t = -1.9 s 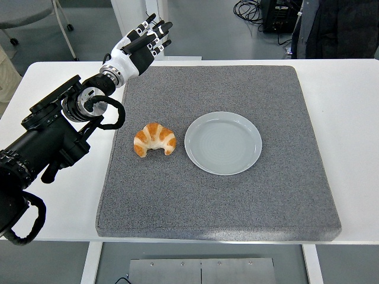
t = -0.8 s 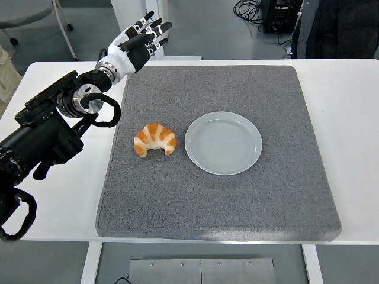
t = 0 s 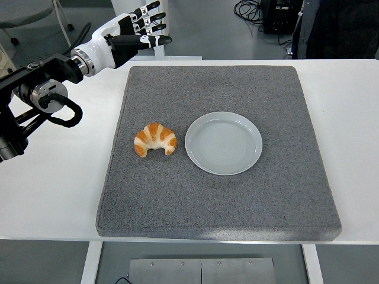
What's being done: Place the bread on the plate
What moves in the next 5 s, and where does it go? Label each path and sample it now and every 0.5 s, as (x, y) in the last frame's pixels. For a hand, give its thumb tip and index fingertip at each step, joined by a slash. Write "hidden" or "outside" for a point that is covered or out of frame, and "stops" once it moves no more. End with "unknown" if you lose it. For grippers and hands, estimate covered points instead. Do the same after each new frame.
croissant: (155, 138) (155, 138) (155, 138) (155, 138) (155, 138) (155, 138) (155, 138) (155, 138) (156, 136) (156, 126) (157, 99)
black and white robot hand: (171, 40)/(159, 3) (173, 83)/(174, 31) (161, 107)/(174, 52) (150, 131)/(173, 76) (145, 149)/(172, 99) (148, 153)/(172, 103) (154, 153)/(178, 105) (157, 153)/(179, 107) (159, 149)/(178, 117) (161, 136)/(176, 116) (162, 109)/(177, 91)

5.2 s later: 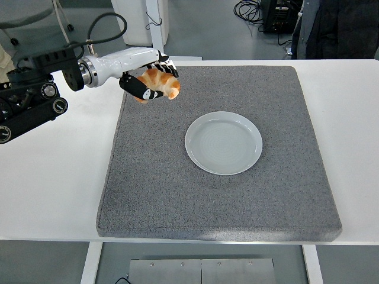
croissant: (157, 84) (175, 46) (212, 45) (249, 70) (278, 90) (258, 108) (247, 124) (236, 133) (231, 138) (228, 140) (227, 139)
black and white robot hand: (163, 94)/(178, 76) (180, 59)/(198, 40) (217, 59)/(238, 40) (253, 84)/(275, 69) (281, 103)/(304, 90) (260, 119)/(280, 108) (249, 133)/(269, 124) (239, 142)/(257, 132) (233, 147)/(251, 137) (230, 149)/(249, 138) (227, 149)/(253, 128)

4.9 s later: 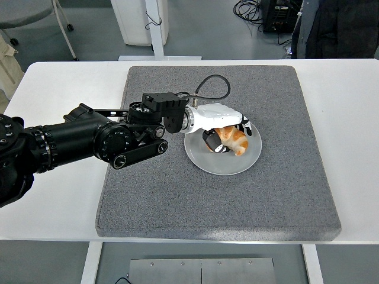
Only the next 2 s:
black and white robot hand: (229, 150)/(250, 135) (222, 145)/(264, 104) (230, 105)/(264, 51) (226, 54)/(245, 8) (216, 20)/(228, 0)

